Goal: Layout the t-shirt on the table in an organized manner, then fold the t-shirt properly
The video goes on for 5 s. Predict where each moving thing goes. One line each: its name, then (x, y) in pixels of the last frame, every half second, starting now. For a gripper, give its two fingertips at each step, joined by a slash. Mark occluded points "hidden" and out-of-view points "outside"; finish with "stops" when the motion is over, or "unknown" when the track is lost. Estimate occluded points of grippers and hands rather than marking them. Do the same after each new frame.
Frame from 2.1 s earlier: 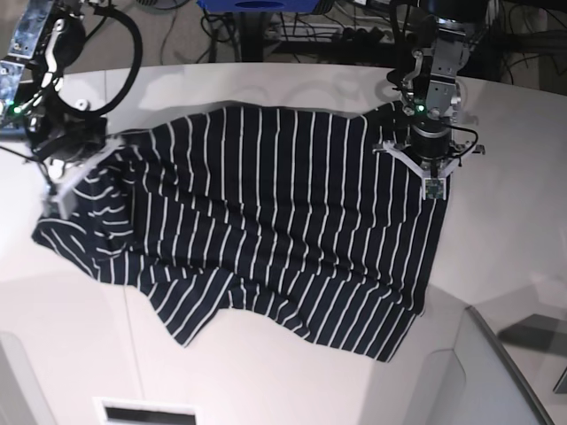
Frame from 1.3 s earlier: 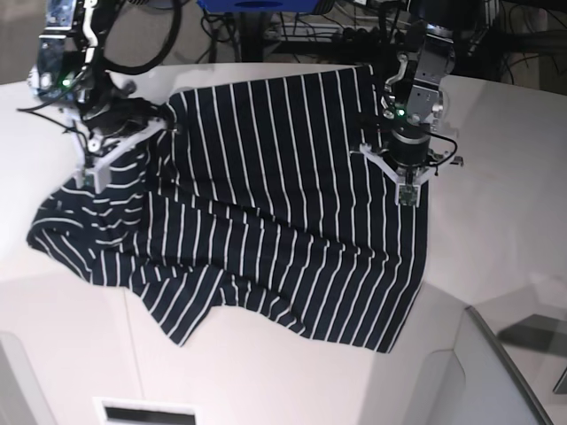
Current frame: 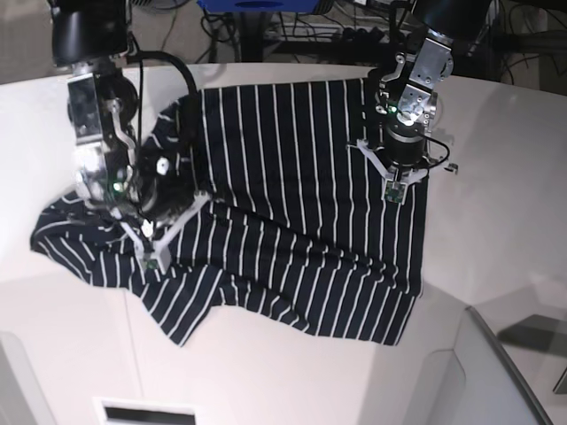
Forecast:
navy striped t-shirt: (263, 205) (263, 205) (263, 205) (263, 205) (253, 198) (247, 194) (246, 192) (247, 189) (250, 187) stops
robot's left gripper: (394, 186)/(394, 186) (395, 185)/(395, 185) (395, 186)/(395, 186) (395, 185)/(395, 185) (395, 186)/(395, 186) (395, 186)/(395, 186) (392, 190)/(392, 190) (421, 180)/(421, 180) (422, 177)/(421, 177) (422, 176)/(422, 176) (422, 173)/(422, 173)
robot's right gripper: (191, 216)/(190, 216) (218, 245)/(171, 255) (144, 193)/(102, 188) (121, 179)/(119, 179) (70, 107)/(68, 107) (59, 82)/(54, 76) (96, 195)/(69, 188) (112, 263)/(86, 253) (117, 250)/(93, 238) (124, 233)/(123, 233) (80, 223)/(79, 223)

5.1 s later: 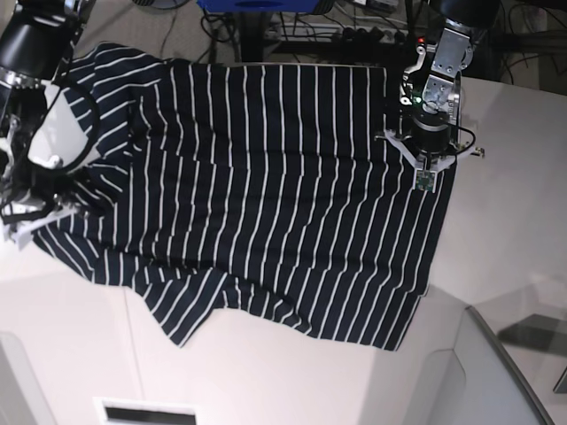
navy striped t-shirt: (250, 185) (249, 185) (251, 184) (252, 183) (252, 181) (252, 181) (248, 187) (242, 196) (241, 201) stops
robot's left gripper: (423, 173)/(423, 173) (424, 173)/(424, 173) (421, 171)/(421, 171) (423, 212)/(423, 212) (424, 206)/(424, 206) (431, 209)/(431, 209) (439, 213)/(439, 213) (446, 239)/(446, 239) (438, 266)/(438, 266) (474, 268)/(474, 268) (491, 182)/(491, 182)
robot's right gripper: (74, 206)/(73, 205) (29, 166)/(26, 164) (22, 168)/outside (111, 183)/(109, 183) (58, 129)/(56, 128) (26, 155)/(24, 153) (63, 174)/(61, 173) (48, 224)/(46, 223) (42, 267)/(40, 266) (0, 241)/outside (70, 148)/(39, 133)

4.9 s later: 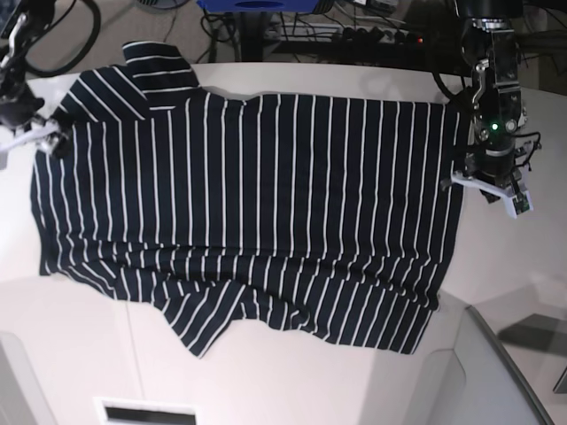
navy striped t-shirt: (244, 201) (244, 201) (244, 201) (244, 201) (244, 201) (244, 201) (244, 201) (245, 197) (247, 192) (250, 188) (253, 184)
robot's left gripper: (490, 197)/(490, 197) (488, 155)/(488, 155) (498, 119)/(483, 124) (489, 94)/(467, 104) (496, 74)/(479, 89) (494, 93)/(477, 108) (477, 105)/(460, 119) (459, 109)/(457, 110) (491, 112)/(489, 113) (502, 99)/(501, 100) (502, 96)/(500, 97)
robot's right gripper: (64, 165)/(32, 149) (94, 107)/(64, 93) (104, 105)/(74, 93) (106, 94)/(96, 91) (103, 91)/(102, 91) (103, 91)/(102, 91) (98, 92)/(97, 92) (95, 94)/(94, 94) (73, 82)/(72, 82) (71, 72)/(71, 72) (60, 67)/(60, 68)

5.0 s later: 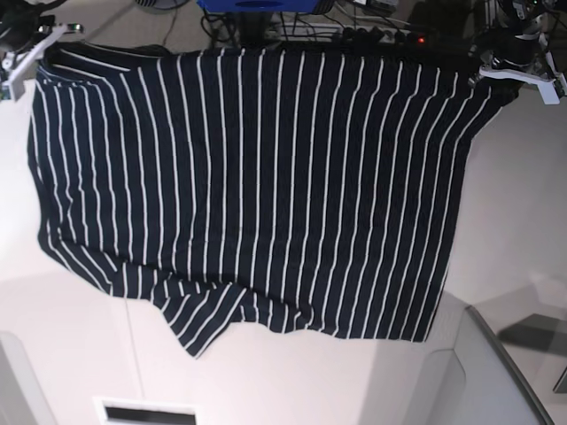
navy striped t-shirt: (253, 184) (247, 198) (240, 212) (241, 220) stops
robot's left gripper: (502, 96)/(501, 97) (503, 106)/(501, 107) (491, 170)/(489, 171) (475, 187)/(474, 188) (454, 213)/(452, 215) (467, 214)/(462, 217) (528, 185)/(505, 205) (531, 127)/(506, 144) (530, 122)/(505, 138) (526, 116)/(502, 133) (511, 119)/(485, 134)
robot's right gripper: (58, 67)/(57, 67) (53, 71)/(52, 71) (33, 154)/(32, 154) (64, 207)/(64, 208) (76, 213)/(75, 213) (76, 222)/(42, 217) (31, 179)/(1, 163) (63, 146)/(37, 130) (69, 138)/(53, 129) (54, 145)/(53, 145) (72, 231)/(71, 231)

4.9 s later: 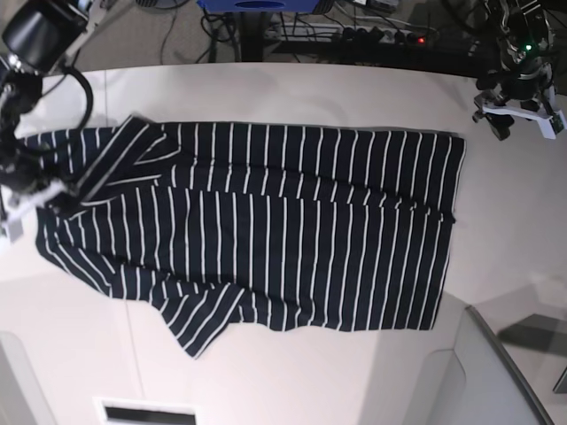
robot's left gripper: (522, 117)/(497, 133) (505, 109)/(478, 123) (497, 94)/(473, 109) (485, 91)/(464, 111) (466, 76)/(453, 100) (467, 88)/(454, 113) (486, 138)/(474, 164) (468, 99)/(458, 125) (470, 117)/(460, 143) (458, 124)/(450, 151) (456, 145)/(446, 170)
robot's right gripper: (66, 207)/(65, 206) (99, 292)/(97, 291) (52, 273)/(32, 261) (53, 157)/(39, 127) (43, 148)/(43, 147) (44, 146)/(44, 146) (53, 152)/(52, 151) stops

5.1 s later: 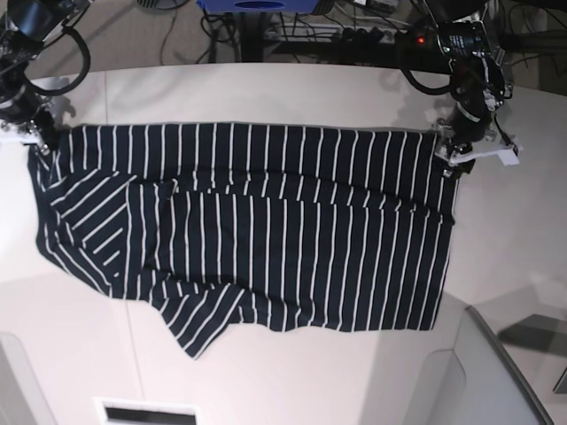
navy striped t-shirt: (244, 221) (243, 228) (246, 225) (249, 209) (250, 198) (251, 193) (251, 191) (252, 187) (253, 182) stops
robot's left gripper: (453, 150)/(443, 169) (449, 162)/(447, 164) (480, 178)/(478, 180) (472, 150)/(471, 152) (472, 139)/(471, 140) (473, 133)/(471, 135) (466, 123)/(465, 125) (468, 124)/(466, 125) (468, 113)/(467, 115) (482, 91)/(459, 118) (562, 103)/(539, 139)
robot's right gripper: (53, 149)/(52, 149) (41, 146)/(40, 145) (13, 174)/(12, 173) (25, 153)/(24, 152) (34, 131)/(33, 130) (34, 130)/(34, 129) (34, 128)/(34, 128) (38, 123)/(38, 123) (39, 118)/(38, 117) (49, 126)/(28, 104) outside

